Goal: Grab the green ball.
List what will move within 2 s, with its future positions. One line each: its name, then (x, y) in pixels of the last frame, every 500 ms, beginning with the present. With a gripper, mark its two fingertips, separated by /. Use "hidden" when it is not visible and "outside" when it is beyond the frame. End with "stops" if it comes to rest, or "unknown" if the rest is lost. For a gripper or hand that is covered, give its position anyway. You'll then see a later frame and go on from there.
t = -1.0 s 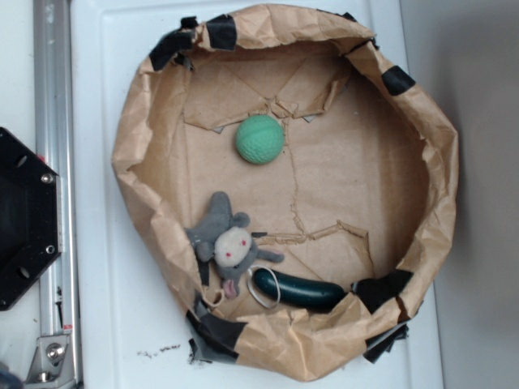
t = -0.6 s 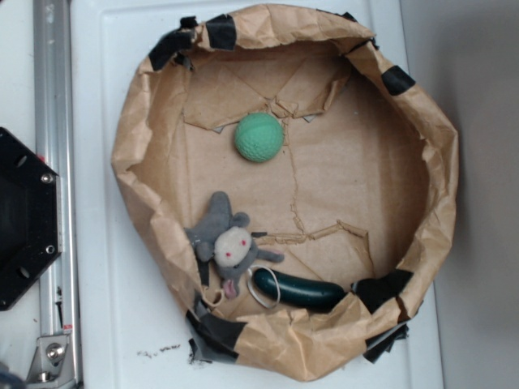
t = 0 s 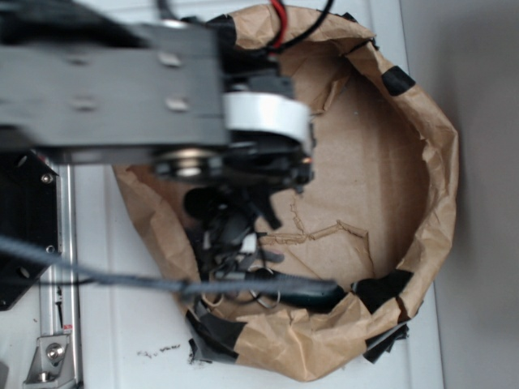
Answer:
green ball: hidden hidden (270, 116) hidden (264, 143)
gray plush animal: (228, 243) (231, 240) (244, 224) (234, 228) (233, 227)
black robot gripper: (255, 170)/(255, 105) (273, 161)/(273, 94) (280, 138)/(280, 77) (287, 130)/(287, 88) (302, 133)/(302, 89)

